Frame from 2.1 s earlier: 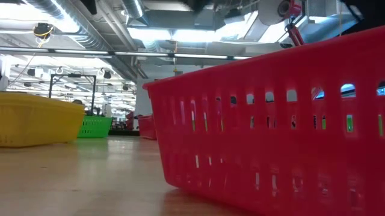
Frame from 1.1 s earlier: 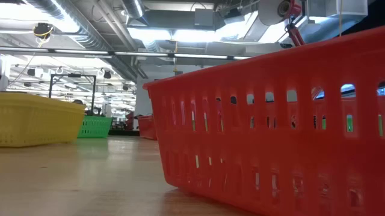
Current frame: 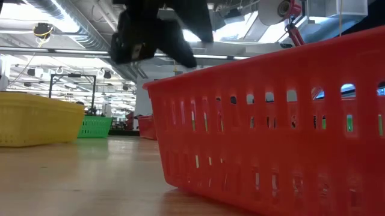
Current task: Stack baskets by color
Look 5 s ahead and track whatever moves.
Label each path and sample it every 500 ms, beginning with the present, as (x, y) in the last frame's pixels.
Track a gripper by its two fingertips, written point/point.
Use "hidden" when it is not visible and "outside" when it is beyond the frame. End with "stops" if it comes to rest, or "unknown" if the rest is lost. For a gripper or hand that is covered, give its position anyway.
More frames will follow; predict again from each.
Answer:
red plastic basket: (283, 125) (283, 125) (278, 125) (263, 121) (219, 103) (175, 84) (160, 95) (163, 102) (162, 116) (162, 124) (162, 124)
robot's left gripper: (198, 68)/(211, 47) (199, 87)/(213, 72) (204, 125)/(219, 114) (201, 125)/(202, 124) (163, 35)/(163, 34) (151, 56)/(151, 56) (157, 89)/(157, 89) (160, 100)/(160, 100) (160, 91)/(161, 90) (124, 78)/(125, 77) (101, 93)/(101, 93)

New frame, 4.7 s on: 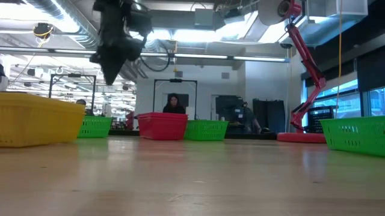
green plastic basket: (90, 127) (90, 127) (90, 127) (90, 127) (89, 127) (88, 127) (87, 127) (87, 123) (97, 100) (156, 71) (195, 89)
robot's left gripper: (112, 83)/(113, 83) (102, 93)/(102, 93) (106, 94)/(107, 94) (107, 108)/(109, 109) (105, 114)/(107, 114) (108, 115)/(110, 115) (102, 123)/(103, 124) (105, 124)/(106, 124) (114, 94)/(114, 94) (174, 51)/(174, 51) (219, 65)/(219, 65)

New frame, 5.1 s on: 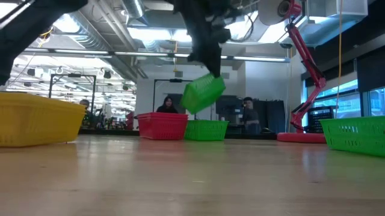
green plastic basket: (203, 93) (201, 111) (202, 122) (203, 127) stops
green plastic basket: (363, 136) (363, 136) (363, 136) (363, 136) (363, 136) (363, 136) (363, 136) (363, 136) (363, 136) (325, 102) (240, 85)
robot's left gripper: (219, 74)/(219, 74) (217, 101)/(217, 101) (218, 103)/(220, 103) (209, 67)/(211, 66) (187, 8)/(188, 6) outside outside outside outside outside outside
robot's right gripper: outside outside outside outside outside (326, 63)/(320, 66) (327, 110)/(321, 112) (329, 121)/(324, 123) (337, 135)/(332, 137) (290, 112)/(290, 112) (226, 74)/(226, 74)

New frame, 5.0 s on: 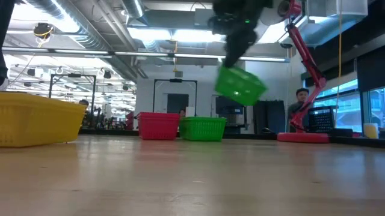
green plastic basket: (203, 127) (203, 127) (213, 128) (223, 128) (227, 128) stops
green plastic basket: (202, 130) (202, 130) (213, 131) (223, 131) (227, 131) stops
green plastic basket: (240, 85) (214, 94) (218, 105) (225, 110) (228, 113) (229, 114) (228, 114) (227, 114) (227, 118) (227, 124) (227, 124)
robot's right gripper: (226, 74)/(226, 74) (200, 79)/(200, 79) (201, 99)/(201, 99) (210, 100)/(210, 100) (210, 100)/(208, 100) (210, 100)/(210, 100) (208, 98)/(207, 99) (205, 89)/(203, 90) (202, 102)/(202, 102) (202, 73)/(202, 73) (223, 14)/(223, 14)

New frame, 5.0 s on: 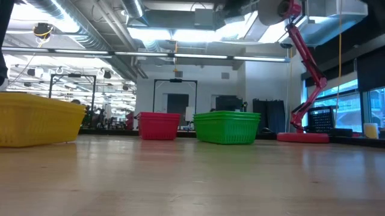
robot's left gripper: outside outside outside outside outside outside outside outside (77, 10)/(77, 10) (80, 46)/(80, 46) (71, 39)/(71, 39)
robot's right gripper: (223, 14)/(223, 14) outside outside outside outside outside outside (324, 5)/(324, 5) (314, 28)/(313, 28) (312, 46)/(312, 46) (317, 47)/(317, 47)

